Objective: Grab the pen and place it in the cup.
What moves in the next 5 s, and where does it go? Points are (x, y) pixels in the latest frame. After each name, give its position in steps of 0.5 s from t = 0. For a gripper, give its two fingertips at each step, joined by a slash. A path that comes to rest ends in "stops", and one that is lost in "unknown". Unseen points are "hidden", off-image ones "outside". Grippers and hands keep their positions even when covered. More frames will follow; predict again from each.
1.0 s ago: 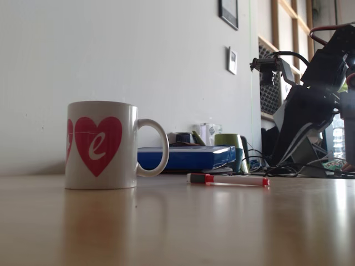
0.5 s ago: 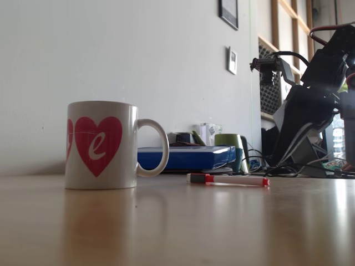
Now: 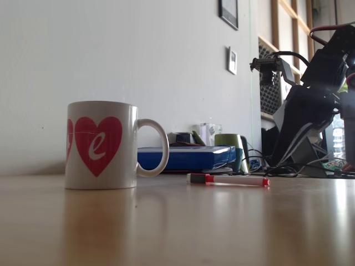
gripper: (260, 157)/(260, 157) (260, 157)/(260, 157) (260, 157)/(260, 157) (260, 157)/(260, 157) (256, 154)/(256, 154) (233, 138)/(233, 138) (202, 148)/(202, 148) (209, 160)/(219, 159) (216, 168)/(230, 169) (212, 178)/(226, 179) (215, 187)/(228, 187)

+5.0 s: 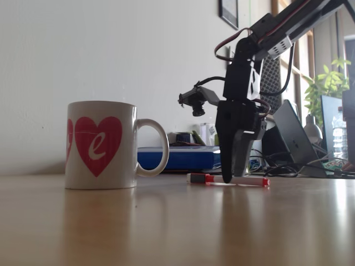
red and white marker pen: (228, 180) (228, 180) (226, 177) (213, 137) (181, 70) (145, 41) (116, 57) (104, 71) (103, 80) (109, 86) (112, 88)
gripper: (215, 187)/(228, 187) (213, 190)/(227, 190) (216, 190)/(219, 190) (201, 150)/(204, 150) (177, 55)/(179, 57) (142, 33)/(144, 36) (113, 59)/(116, 61) (103, 81)/(106, 83) (102, 79)/(104, 81) (105, 87)/(108, 89) (110, 94)/(113, 96)

